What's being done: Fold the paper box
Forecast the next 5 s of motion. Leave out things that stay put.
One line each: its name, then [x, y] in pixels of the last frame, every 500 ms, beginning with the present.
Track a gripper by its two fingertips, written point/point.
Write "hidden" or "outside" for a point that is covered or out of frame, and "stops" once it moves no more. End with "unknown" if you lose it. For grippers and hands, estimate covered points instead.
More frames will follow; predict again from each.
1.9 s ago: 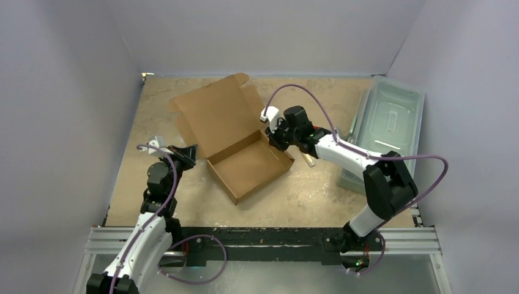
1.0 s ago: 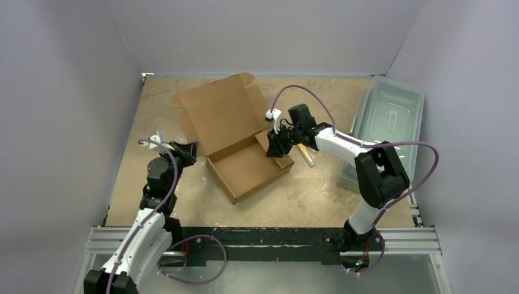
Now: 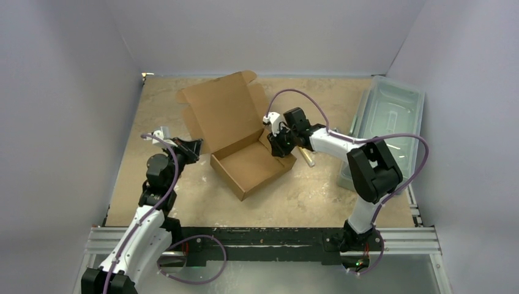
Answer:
brown cardboard box: [235, 134] [236, 134] [236, 134] [239, 132] [243, 120] [246, 123] [247, 127] [246, 128] [242, 128] [241, 128] [243, 134]
robot's left gripper: [200, 139]/[201, 139] [201, 138]/[202, 138] [201, 137]/[202, 137] [205, 136]/[206, 136] [208, 132]/[209, 132] [211, 133]/[212, 134] [212, 134]/[213, 135] [213, 135]/[214, 135] [208, 132]/[214, 135] [208, 133]/[211, 134] [214, 137]/[215, 137]
robot's right gripper: [273, 154]/[276, 150] [275, 142]/[279, 136] [273, 152]/[282, 141] [276, 150]/[276, 150] [284, 136]/[284, 135] [282, 141]/[286, 137] [280, 147]/[286, 141] [280, 144]/[280, 144] [285, 131]/[286, 131] [285, 134]/[285, 134] [284, 145]/[285, 143]

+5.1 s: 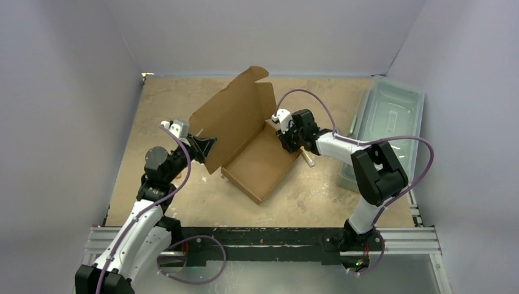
robot's left gripper: [215, 137]/[216, 137] [216, 137]/[217, 138] [217, 138]/[218, 138] [216, 138]/[217, 138] [215, 137]/[216, 138] [215, 138]/[216, 138] [220, 133]/[221, 134] [214, 130]/[221, 134] [183, 127]/[204, 126] [174, 139]/[196, 137] [173, 139]/[195, 138]
robot's right gripper: [283, 146]/[287, 143] [278, 144]/[282, 140] [275, 139]/[278, 136] [273, 142]/[280, 134] [280, 142]/[286, 134] [279, 150]/[290, 135] [295, 166]/[296, 138] [294, 185]/[290, 160] [292, 155]/[300, 136] [303, 137]/[309, 132] [305, 140]/[312, 135]

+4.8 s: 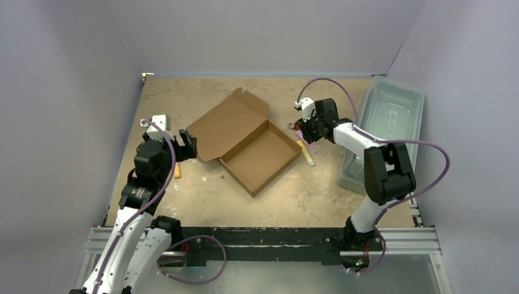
pink marker: [307, 141] [307, 141] [307, 142] [294, 142] [281, 146] [272, 161] stops
robot's right gripper: [304, 138]/[311, 133] [305, 143]/[312, 138] [310, 139]/[311, 138] [293, 136]/[295, 134] [276, 146]/[283, 139] [289, 135]/[296, 126] [304, 141]/[308, 138] [305, 147]/[312, 143] [303, 149]/[309, 144] [301, 151]/[308, 146] [308, 149]/[310, 148]

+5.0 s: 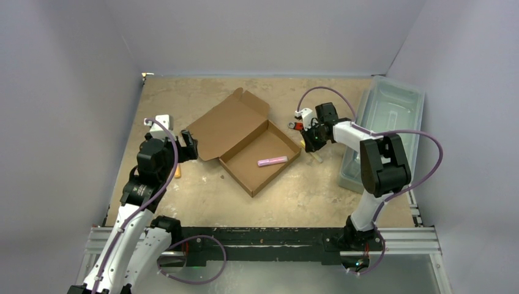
yellow marker: [311, 151] [307, 124] [271, 160] [256, 152] stops
orange marker: [177, 165] [177, 165] [177, 165] [177, 165] [178, 161] [179, 156] [192, 155] [226, 159] [260, 162] [261, 154] [261, 154]
robot's left gripper: [174, 141]/[196, 140] [174, 141]/[196, 140] [174, 142]/[196, 140] [171, 146]/[192, 142] [168, 167]/[183, 161] [175, 165]/[179, 163] [192, 144]/[196, 142] [227, 149]/[230, 146] [239, 154]/[254, 145] [212, 158]/[227, 158] [202, 174]/[219, 166]
robot's right gripper: [308, 149]/[310, 148] [303, 125]/[305, 122] [270, 152]/[276, 141] [277, 151]/[283, 134] [281, 151]/[287, 133] [281, 153]/[286, 135] [285, 152]/[290, 135] [288, 150]/[294, 133] [294, 152]/[300, 134] [304, 166]/[306, 141] [304, 168]/[305, 145]

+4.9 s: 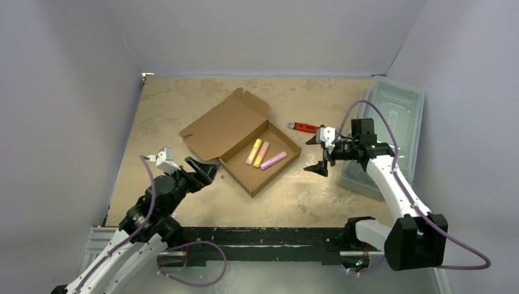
brown cardboard box: [242, 141] [242, 141] [242, 141] [242, 141] [241, 140] [238, 137] [241, 135] [246, 138] [251, 142] [255, 144] [263, 146]
pink marker: [273, 160] [273, 160] [273, 160] [273, 160] [272, 162] [267, 170] [267, 174] [272, 179] [279, 179] [287, 178] [298, 174]
yellow marker: [254, 152] [254, 152] [254, 152] [254, 152] [253, 153] [250, 158] [250, 160] [255, 164] [261, 165] [267, 166] [276, 167]
orange marker: [261, 154] [261, 154] [261, 154] [261, 154] [260, 155] [256, 162] [257, 165] [261, 169] [268, 170] [275, 170] [284, 169]
robot's left gripper: [203, 171]/[219, 164] [196, 171]/[213, 160] [196, 157]/[208, 141] [193, 157]/[199, 143] [199, 145]/[200, 141] [198, 132]/[198, 132] [202, 127]/[202, 127] [210, 128]/[210, 128] [209, 134]/[212, 134] [184, 105]/[205, 106] [212, 93]/[225, 95]
robot's right gripper: [304, 168]/[306, 144] [304, 169]/[305, 146] [303, 156]/[304, 136] [303, 156]/[305, 137] [299, 156]/[301, 139] [296, 154]/[298, 137] [289, 135]/[295, 124] [282, 118]/[289, 110] [282, 115]/[283, 114] stops

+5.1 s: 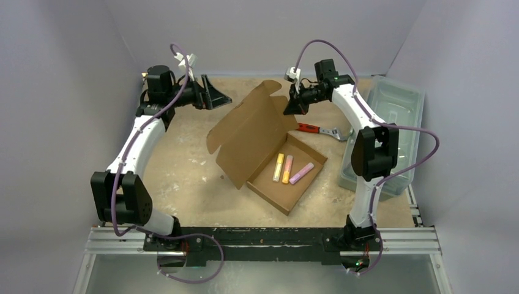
brown cardboard box: [265, 147] [265, 147] [252, 139] [238, 132] [236, 130] [240, 131] stops
pink marker: [302, 173] [302, 173] [282, 160] [262, 148] [256, 145] [259, 148] [260, 148] [262, 147] [264, 147] [263, 151] [263, 151]
yellow marker: [278, 167] [278, 167] [260, 157] [241, 147] [236, 143] [239, 144] [240, 143] stops
orange marker: [287, 169] [287, 169] [269, 158] [250, 147] [245, 144] [248, 146] [249, 144] stops
robot's left gripper: [220, 98]/[231, 99] [235, 112]/[239, 112] [227, 113]/[228, 113] [213, 105]/[214, 105] [220, 106]/[221, 106] [227, 106]/[228, 106] [228, 104]/[228, 105] [228, 103]/[229, 103] [230, 102]/[231, 103] [219, 98]/[225, 100] [168, 97]/[186, 94]
robot's right gripper: [284, 112]/[284, 112] [283, 112]/[283, 112] [281, 113]/[286, 102] [292, 139]/[292, 138] [279, 123]/[282, 108] [271, 106]/[272, 92] [265, 103]/[266, 98] [267, 107]/[268, 105] [266, 105]/[266, 105] [266, 109]/[267, 108] [269, 109]/[269, 109]

